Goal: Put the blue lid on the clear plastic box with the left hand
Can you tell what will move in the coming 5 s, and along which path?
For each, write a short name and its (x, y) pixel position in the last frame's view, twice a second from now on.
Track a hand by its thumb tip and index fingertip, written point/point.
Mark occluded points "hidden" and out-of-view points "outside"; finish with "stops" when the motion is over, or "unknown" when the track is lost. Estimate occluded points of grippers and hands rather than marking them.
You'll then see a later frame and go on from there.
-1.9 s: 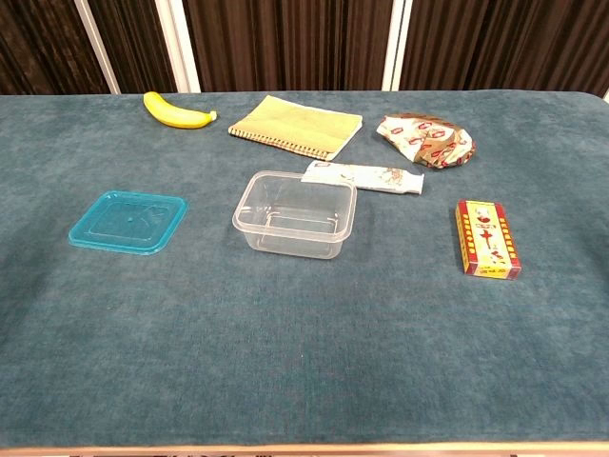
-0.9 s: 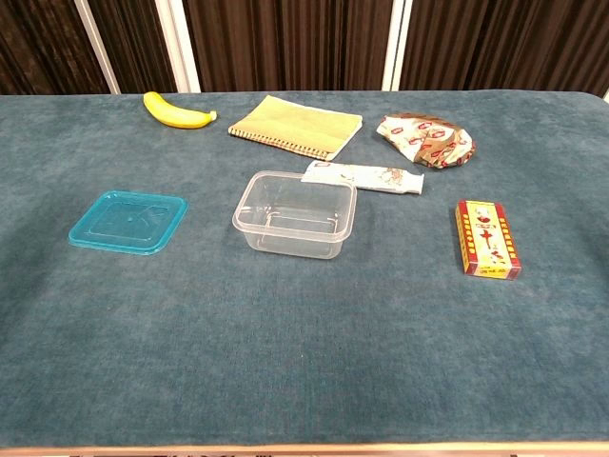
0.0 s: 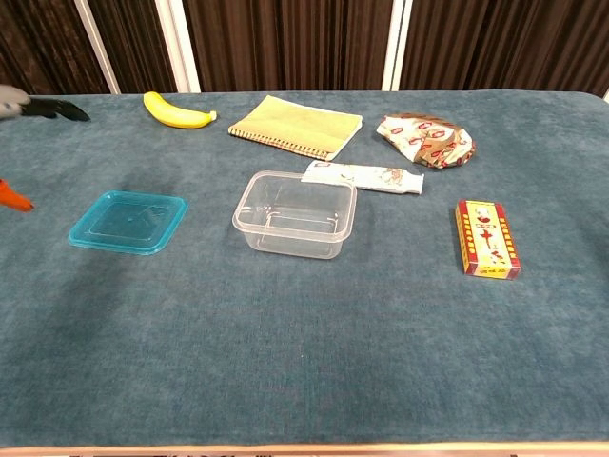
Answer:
blue plastic lid: (128, 222) (128, 222) (128, 222) (128, 222) (128, 222) (128, 222) (128, 222) (128, 222) (128, 220) (126, 206) (147, 151)
left robot hand: (32, 208)/(89, 119) (76, 235)/(133, 156) (99, 247)/(155, 171) (106, 252)/(163, 177) (109, 256)/(167, 183) (110, 255)/(167, 182) (110, 255)/(167, 183) (111, 257)/(170, 186) (111, 255)/(167, 189) (109, 240)/(164, 173) (126, 189)/(187, 110)

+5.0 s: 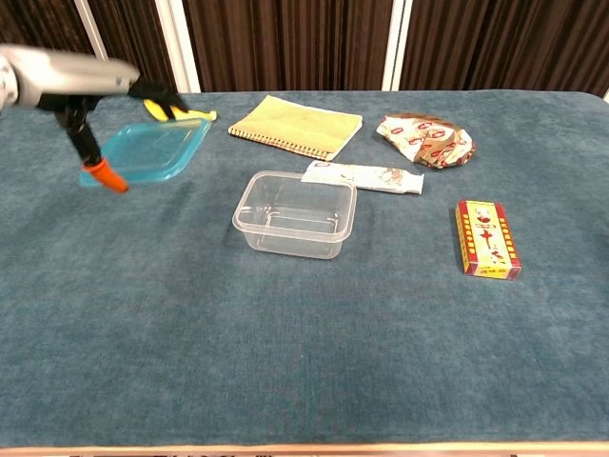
blue plastic lid: (147, 151) (206, 122) (265, 146) (290, 169) (297, 189) (300, 199) (298, 202) (294, 203) stops
left robot hand: (126, 189)/(187, 110) (188, 160)/(244, 83) (252, 183)/(299, 107) (280, 205)/(324, 132) (286, 225)/(333, 154) (288, 234)/(337, 164) (287, 238)/(335, 168) (283, 239)/(331, 169) stops

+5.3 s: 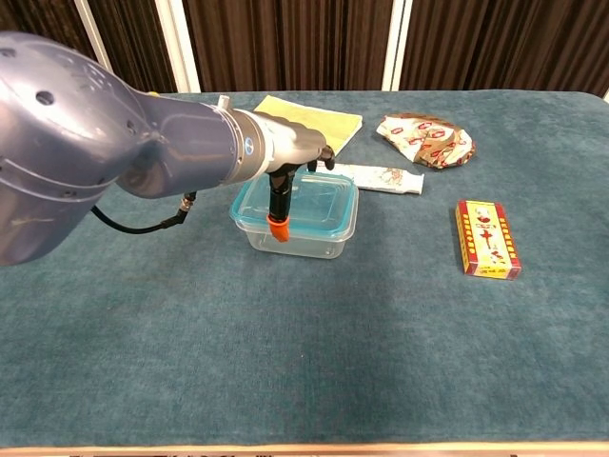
left robot hand: (284, 241)/(330, 169) (285, 242)/(331, 169) (283, 242)/(330, 169) (278, 243)/(325, 169) (278, 243)/(324, 169) (283, 243)/(328, 169) (287, 244)/(330, 169) (287, 245)/(330, 171) (286, 246)/(330, 171) (284, 241)/(331, 163) (289, 206)/(324, 148)

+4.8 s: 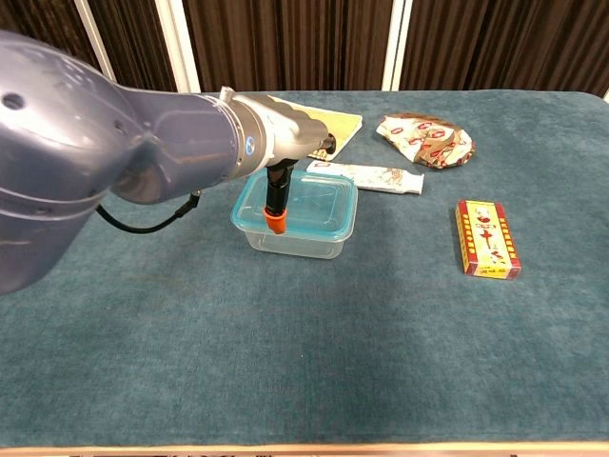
left robot hand: (280, 232)/(330, 152) (302, 168)/(316, 141) (311, 147)/(312, 142) (304, 167)/(305, 164) (297, 185)/(298, 182) (293, 197)/(294, 195) (294, 200)/(295, 198) (297, 202)/(298, 200) (299, 200)/(300, 198) (315, 169)/(317, 165) (336, 162)/(337, 159)

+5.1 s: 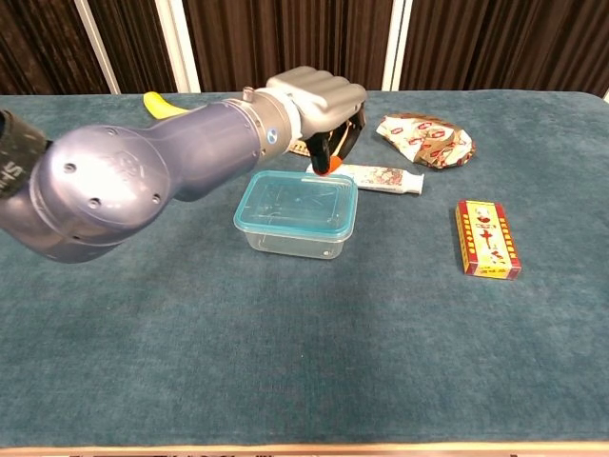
left robot hand: (340, 161)/(341, 158) (345, 176)/(346, 173) (348, 188)/(350, 185) (350, 192)/(351, 190) (344, 191)/(345, 188) (342, 184)/(345, 180) (334, 192)/(336, 190) (333, 211)/(335, 209) (329, 221)/(330, 219) (330, 229)/(332, 228) (332, 237)/(334, 235)

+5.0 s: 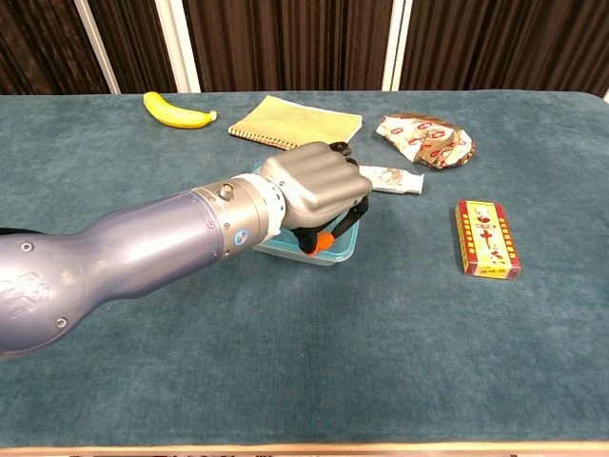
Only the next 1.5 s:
left robot hand: (332, 237)/(334, 235) (325, 213)/(333, 206) (220, 146)/(240, 113) (37, 115)/(55, 52)

